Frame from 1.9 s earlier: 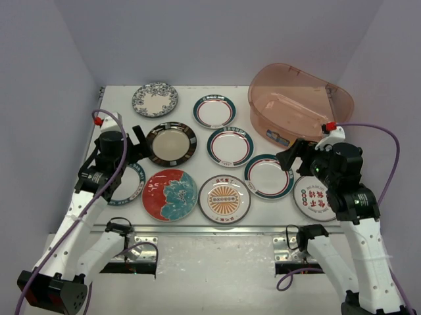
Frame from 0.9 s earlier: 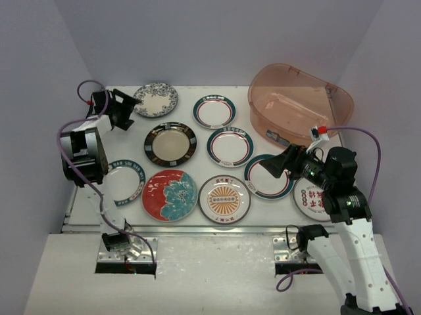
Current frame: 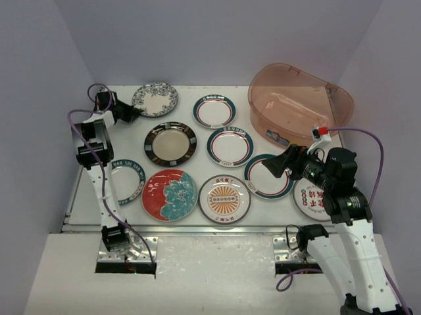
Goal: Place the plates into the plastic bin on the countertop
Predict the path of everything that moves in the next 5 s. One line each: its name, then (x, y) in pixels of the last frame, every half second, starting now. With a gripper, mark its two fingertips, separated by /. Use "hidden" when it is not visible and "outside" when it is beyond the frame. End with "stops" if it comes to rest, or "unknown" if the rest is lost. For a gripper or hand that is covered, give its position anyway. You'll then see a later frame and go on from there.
blue floral plate: (155, 100) (150, 84) (214, 110) (220, 115) (222, 116) (265, 108) (298, 102) (289, 94) (283, 108) (285, 111) (285, 111)
robot's left gripper: (142, 112)/(142, 112) (138, 96)/(139, 96) (188, 104)/(188, 103) (196, 121)/(196, 120) (198, 121)/(199, 121) (175, 113)/(189, 104) (156, 132)/(175, 127) (157, 144)/(177, 142) (154, 150)/(174, 146) (138, 154)/(156, 140) (141, 147)/(157, 135)
robot's right gripper: (264, 160)/(280, 161) (260, 155)/(275, 155) (242, 100)/(253, 104) (242, 115)/(255, 118) (243, 120)/(244, 120) (278, 119)/(278, 119) (304, 115)/(304, 116) (296, 102)/(296, 102) (288, 100)/(297, 117) (286, 83)/(298, 101) (249, 124)/(256, 130)

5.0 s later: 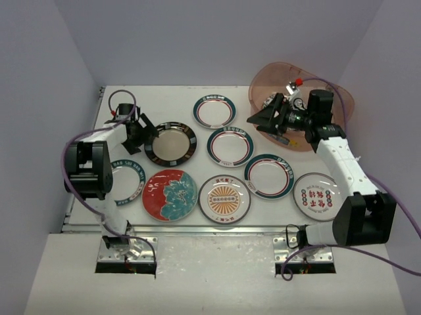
dark-rimmed cream plate: (170, 144) (170, 144) (173, 143) (174, 140) (176, 134) (177, 128) (189, 135) (207, 132) (292, 92) (293, 108) (293, 102)
robot's left gripper: (140, 149)/(156, 137) (145, 147)/(154, 140) (150, 145)/(152, 143) (153, 143)/(153, 143) (150, 134)/(150, 134) (152, 132)/(152, 132) (162, 134)/(162, 134) (163, 134)/(164, 127) (136, 145)/(152, 138) (139, 152)/(157, 147) (142, 152)/(160, 148)
robot's right gripper: (248, 120)/(256, 127) (251, 129)/(258, 131) (255, 132)/(260, 132) (254, 132)/(256, 134) (253, 129)/(255, 134) (233, 121)/(239, 126) (210, 120)/(219, 125) (212, 134)/(212, 134) (302, 101)/(302, 101) (302, 114)/(302, 114) (305, 110)/(305, 110)

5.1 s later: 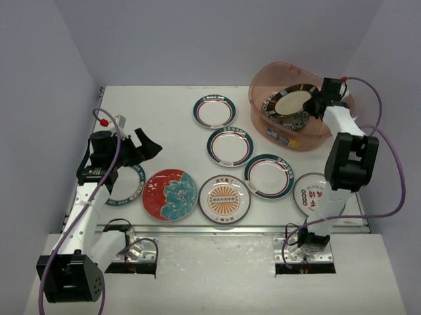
dark-rimmed cream plate: (293, 101) (285, 99) (284, 109) stops
red and teal flower plate: (170, 195) (170, 195) (170, 195) (170, 195) (170, 195) (170, 195) (170, 195) (170, 194) (221, 129) (276, 101) (291, 100)
robot's left gripper: (143, 152)/(161, 148) (147, 153)/(165, 149) (148, 153)/(165, 150) (138, 155)/(157, 148) (110, 147)/(132, 134) (112, 148)/(134, 137) (117, 148)/(138, 138) (117, 147)/(139, 138) (117, 147)/(138, 138) (118, 146)/(140, 138) (124, 146)/(146, 139)
robot's right gripper: (305, 106)/(305, 106) (298, 103)/(299, 104) (300, 100)/(313, 112) (274, 84)/(293, 95) (184, 136)/(196, 128) (186, 178)/(195, 172) (188, 183)/(190, 182) (189, 181)/(189, 181) (229, 123)/(229, 123) (311, 109)/(311, 109) (297, 110)/(297, 110)

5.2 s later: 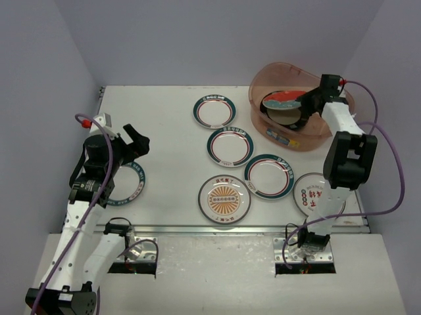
red and teal flower plate: (287, 100) (287, 110) stops
orange sunburst plate: (224, 199) (224, 199) (224, 199) (224, 199) (223, 196) (211, 176) (226, 165) (255, 120) (294, 90) (289, 104) (287, 110)
robot's left gripper: (125, 146)/(147, 139) (131, 147)/(153, 141) (168, 183)/(185, 178) (195, 192)/(207, 190) (206, 195)/(206, 195) (189, 168)/(189, 168) (204, 162)/(204, 162) (154, 141)/(176, 138) (154, 160)/(177, 160) (165, 159)/(186, 159) (178, 165)/(197, 163)
robot's right gripper: (297, 101)/(299, 107) (292, 109)/(301, 125) (287, 80)/(300, 97) (257, 134)/(267, 139) (255, 147)/(264, 150) (246, 160)/(253, 164) (243, 163)/(244, 163) (283, 114)/(283, 114) (301, 100)/(301, 100) (294, 111)/(296, 115) (288, 98)/(298, 117)

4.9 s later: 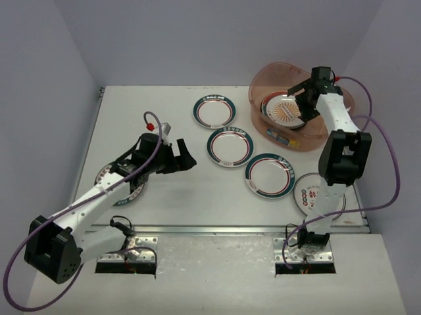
green and red rimmed plate: (230, 147) (230, 147) (226, 151) (220, 157) (224, 159) (248, 139) (283, 107) (289, 106) (287, 109) stops
robot's left gripper: (176, 164)/(195, 163) (198, 165)/(214, 159) (214, 148)/(218, 145) (202, 156)/(202, 156) (203, 158)/(203, 158) (172, 144)/(187, 139) (176, 162)/(191, 157) (175, 162)/(190, 158) (176, 154)/(192, 145) (193, 131)/(205, 121) (201, 118)/(202, 117)
robot's right gripper: (290, 97)/(299, 116) (258, 98)/(268, 114) (248, 139)/(253, 147) (246, 141)/(251, 149) (237, 154)/(237, 154) (275, 117)/(276, 117) (300, 103)/(300, 103) (294, 104)/(297, 122) (293, 102)/(297, 124) (263, 127)/(262, 140) (264, 145)/(258, 158)

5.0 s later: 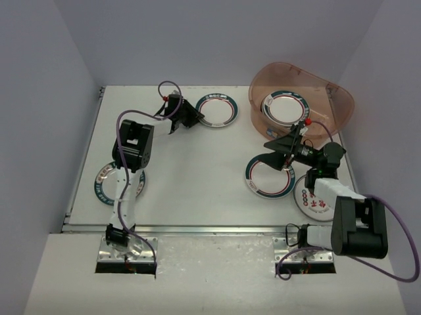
green and red rimmed plate: (216, 110) (215, 119) (228, 129) (243, 133) (293, 105) (296, 98) (288, 107) stops
robot's left gripper: (200, 118)/(203, 116) (196, 127)/(196, 127) (207, 132)/(207, 132) (199, 138)/(212, 131) (163, 139)/(182, 134) (157, 159)/(177, 157) (156, 161)/(177, 162) (165, 160)/(184, 161) (213, 176)/(228, 175) (244, 167)/(252, 166) (250, 169)/(250, 169)
robot's right gripper: (264, 145)/(258, 157) (264, 140)/(260, 150) (252, 126)/(263, 134) (260, 138)/(260, 138) (309, 113)/(309, 114) (305, 108)/(305, 108) (292, 107)/(298, 127) (286, 103)/(298, 121) (274, 104)/(288, 115) (264, 146)/(276, 152) (263, 149)/(274, 156)

